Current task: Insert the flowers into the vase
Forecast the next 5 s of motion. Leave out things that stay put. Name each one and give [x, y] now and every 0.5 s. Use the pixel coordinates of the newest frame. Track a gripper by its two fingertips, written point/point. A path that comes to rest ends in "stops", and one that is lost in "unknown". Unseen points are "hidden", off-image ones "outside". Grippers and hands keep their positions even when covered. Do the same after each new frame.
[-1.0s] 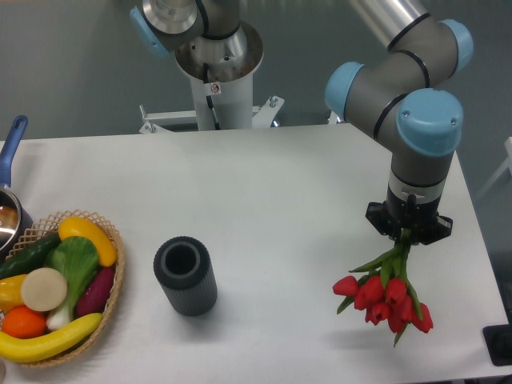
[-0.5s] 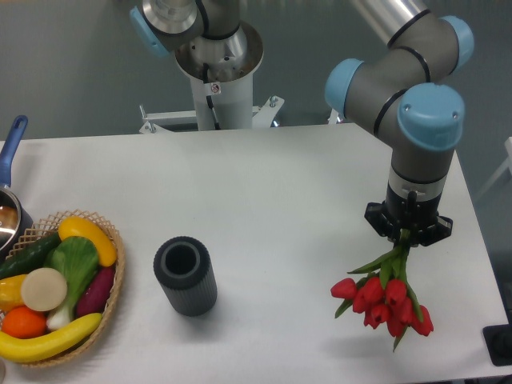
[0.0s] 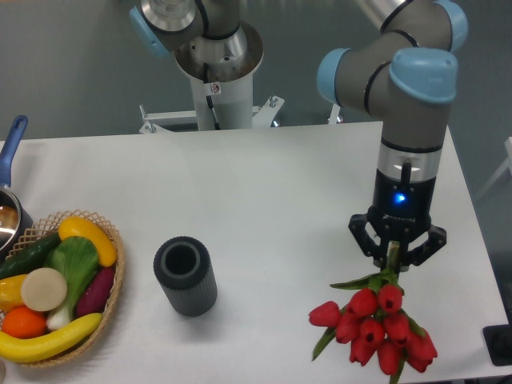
red tulip bouquet: [376, 319] [307, 308] [231, 251] [166, 210] [139, 219] [111, 229] [114, 245] [125, 251] [135, 257] [149, 259] [153, 259]
gripper: [388, 281]/[388, 281] [320, 281]/[320, 281] [253, 238]/[253, 238] [193, 219]/[193, 219] [145, 224]/[145, 224] [140, 242]/[139, 240] [147, 255]/[146, 253] [151, 263]/[147, 257] [159, 268]/[152, 257] [182, 276]/[161, 248] [218, 268]/[183, 227]

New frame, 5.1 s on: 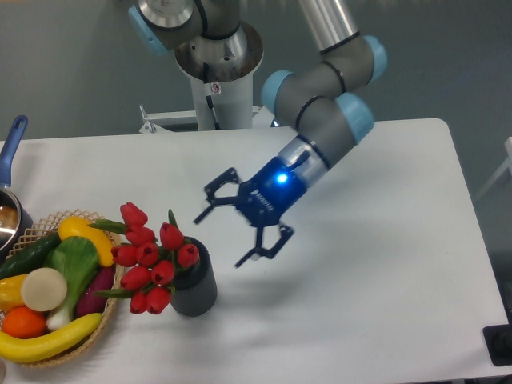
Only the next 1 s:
gripper: [234, 264]/[197, 224] [355, 229]/[304, 198] [443, 227]/[388, 216]

